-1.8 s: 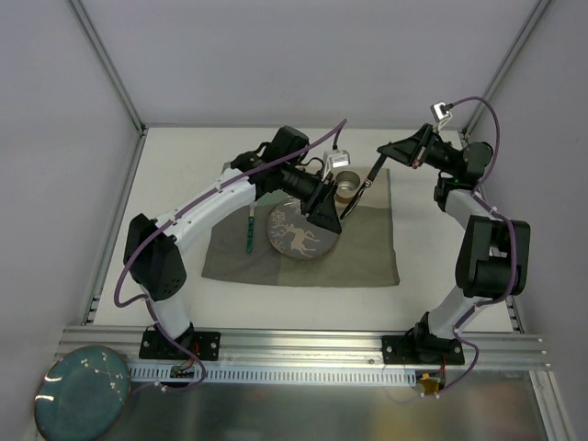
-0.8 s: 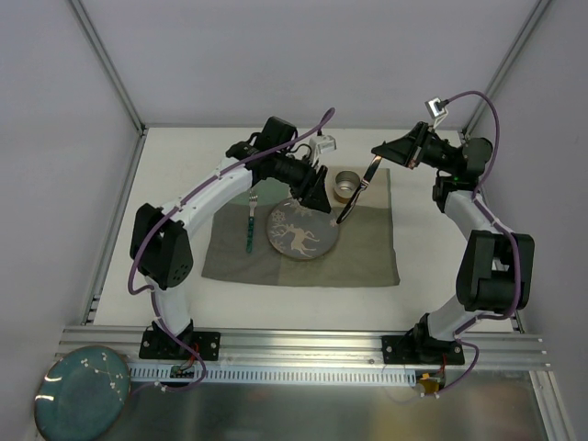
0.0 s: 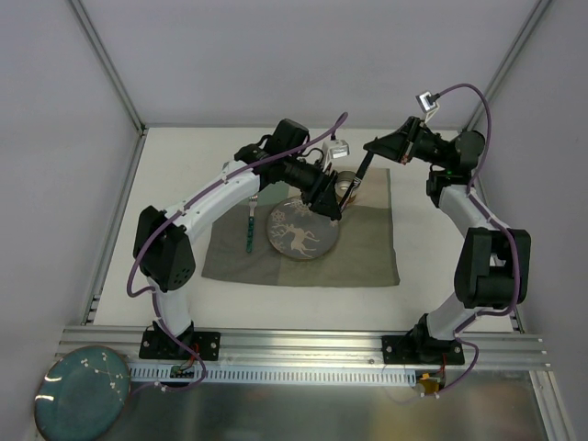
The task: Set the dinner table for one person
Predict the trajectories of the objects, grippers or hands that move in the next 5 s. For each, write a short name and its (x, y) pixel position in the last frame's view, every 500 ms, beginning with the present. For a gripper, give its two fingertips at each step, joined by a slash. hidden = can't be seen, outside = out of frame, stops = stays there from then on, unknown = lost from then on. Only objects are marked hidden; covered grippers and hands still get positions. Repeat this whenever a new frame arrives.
dark table knife: (353, 183) (351, 183) (351, 183) (350, 181) (356, 182) (369, 180) (364, 167) (361, 159) (356, 155) (348, 148) (340, 143)
robot's left gripper: (338, 209)/(342, 216) (343, 212)/(348, 219) (345, 214)/(345, 215) (341, 210)/(342, 211) (346, 217)/(347, 219) (349, 203)/(350, 204) (337, 176)/(338, 178) (334, 170)/(335, 172) (331, 166)/(332, 168) (325, 156)/(327, 158) (321, 152)/(323, 153)
robot's right gripper: (365, 144)/(365, 144) (361, 146)/(361, 146) (361, 146)/(361, 146) (379, 141)/(379, 140) (428, 131)/(433, 130) (421, 166)/(447, 160) (398, 183)/(422, 182) (393, 154)/(419, 153) (390, 145)/(416, 145) (389, 131)/(416, 130) (371, 133)/(396, 132)

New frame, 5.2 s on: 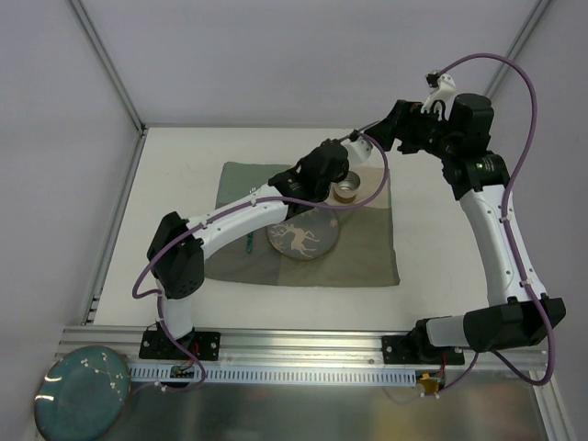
dark table knife: (338, 141) (336, 140) (345, 144) (345, 144) (344, 144) (341, 141) (340, 139) (340, 139) (341, 141) (346, 153) (353, 172)
robot's left gripper: (317, 151)/(318, 153) (313, 151)/(314, 152) (320, 153)/(321, 155) (320, 152)/(321, 154) (319, 151)/(320, 152) (318, 149)/(319, 151) (317, 148)/(318, 150) (315, 144)/(320, 152) (313, 140)/(322, 155) (313, 132)/(324, 146) (277, 109)/(292, 120)
robot's right gripper: (365, 132)/(389, 131) (361, 129)/(383, 128) (358, 121)/(379, 122) (358, 122)/(375, 123) (361, 125)/(367, 125) (361, 125)/(369, 125) (359, 124)/(360, 124) (359, 124)/(359, 124) (359, 125)/(359, 125) (357, 135)/(357, 135) (363, 150)/(363, 150)

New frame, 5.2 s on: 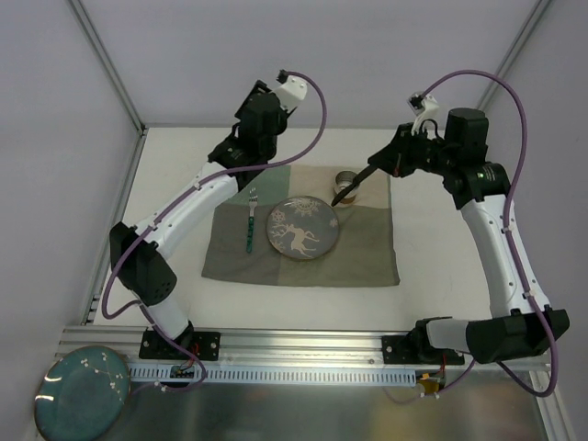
dark table knife: (357, 181) (370, 226) (368, 230) (366, 234) (364, 234) (364, 231) (363, 227) (361, 223) (362, 227) (362, 231) (362, 232)
robot's left gripper: (249, 99)/(265, 109) (199, 104)/(217, 110) (200, 111)/(218, 117) (202, 112)/(220, 118) (208, 120)/(224, 126) (209, 125)/(225, 131) (211, 134)/(225, 140) (212, 139)/(226, 144) stops
robot's right gripper: (369, 160)/(369, 160) (375, 204)/(375, 204) (372, 219)/(372, 219) (366, 220)/(366, 220) (365, 211)/(365, 211) (363, 206)/(363, 206) (362, 199)/(362, 199) (364, 197)/(364, 197) (367, 199)/(370, 198) (368, 199)/(373, 195) (369, 186)/(375, 182)

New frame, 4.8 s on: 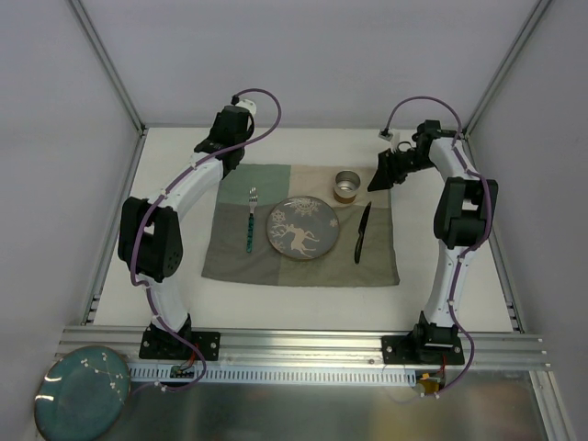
robot's left gripper: (215, 141)/(228, 146) (218, 143)/(231, 148) (208, 154)/(221, 161) (205, 160)/(217, 168) (203, 155)/(215, 164) (204, 156)/(216, 165) (204, 155)/(217, 164) (205, 155)/(217, 164) (228, 173)/(239, 184) (242, 193)/(250, 206) (242, 194)/(250, 207)
robot's right gripper: (369, 190)/(375, 186) (376, 198)/(376, 198) (394, 230)/(394, 230) (386, 251)/(386, 251) (376, 256)/(376, 256) (382, 265)/(382, 265) (393, 262)/(393, 262) (392, 241)/(397, 231) (389, 200)/(400, 194) (376, 222)/(386, 219) (370, 230)/(380, 226)

